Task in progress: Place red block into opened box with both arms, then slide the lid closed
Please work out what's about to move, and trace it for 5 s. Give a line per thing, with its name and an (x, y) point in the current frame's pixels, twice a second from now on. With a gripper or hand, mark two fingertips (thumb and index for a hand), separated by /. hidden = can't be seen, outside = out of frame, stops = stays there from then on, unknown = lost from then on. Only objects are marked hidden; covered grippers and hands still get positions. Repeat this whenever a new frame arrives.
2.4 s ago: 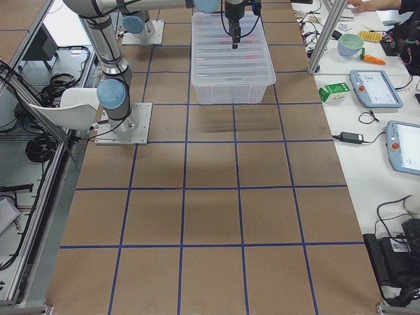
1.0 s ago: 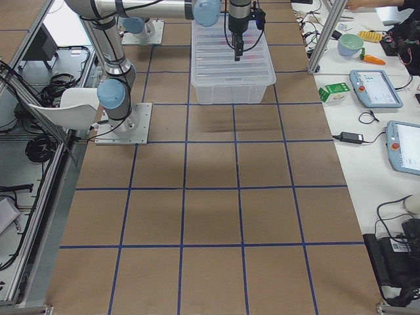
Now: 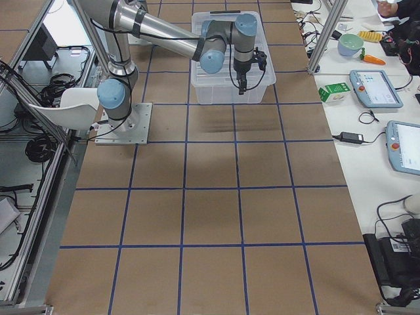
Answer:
clear plastic lid: (231, 48) (232, 51) (232, 55) (232, 62) (232, 70) (232, 76) stops
human hand: (381, 5)/(378, 7) outside outside outside outside outside (394, 36)/(392, 39) stops
robot's left gripper: outside outside outside outside outside outside (221, 7)/(225, 12) (218, 14)/(224, 19) (219, 19)/(224, 23) (221, 20)/(224, 21) (227, 4)/(229, 6)
robot's right gripper: (239, 79)/(241, 94) (240, 85)/(243, 99) (241, 92)/(244, 106) (241, 97)/(244, 112) (241, 105)/(244, 121) (238, 117)/(241, 133) (237, 119)/(240, 135) (239, 116)/(242, 132) (243, 101)/(248, 118) (232, 75)/(236, 93) (230, 59)/(231, 76)

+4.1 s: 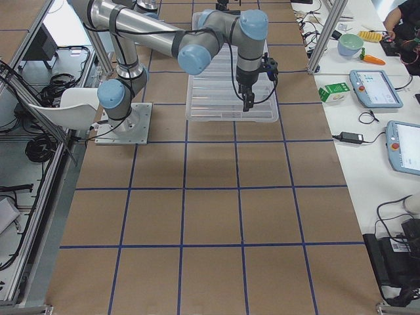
robot's left gripper: (219, 20)/(224, 23) (223, 16)/(225, 18) outside/(231, 1) outside/(234, 1) (230, 18)/(230, 21) (229, 29)/(229, 32) (229, 31)/(230, 36) (236, 18)/(237, 25) outside outside outside
robot's right gripper: (242, 93)/(246, 110) (230, 72)/(233, 90) (231, 52)/(231, 67) (234, 36)/(234, 49) (234, 37)/(235, 50) (236, 37)/(236, 50) (239, 37)/(240, 50) stops

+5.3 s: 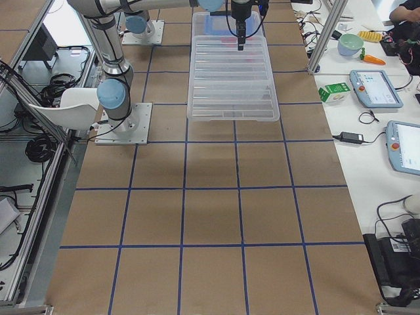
clear plastic lid: (232, 79) (232, 79) (232, 79) (232, 78) (232, 73) (232, 68) (232, 55) (232, 50) stops
robot's right gripper: (240, 37)/(241, 50) (245, 59)/(248, 74) (241, 100)/(245, 118) (234, 124)/(238, 141) (232, 122)/(235, 140) (233, 111)/(238, 127) (235, 96)/(239, 111) (236, 86)/(240, 100) (239, 84)/(243, 98) (239, 68)/(243, 82) (226, 51)/(229, 66)

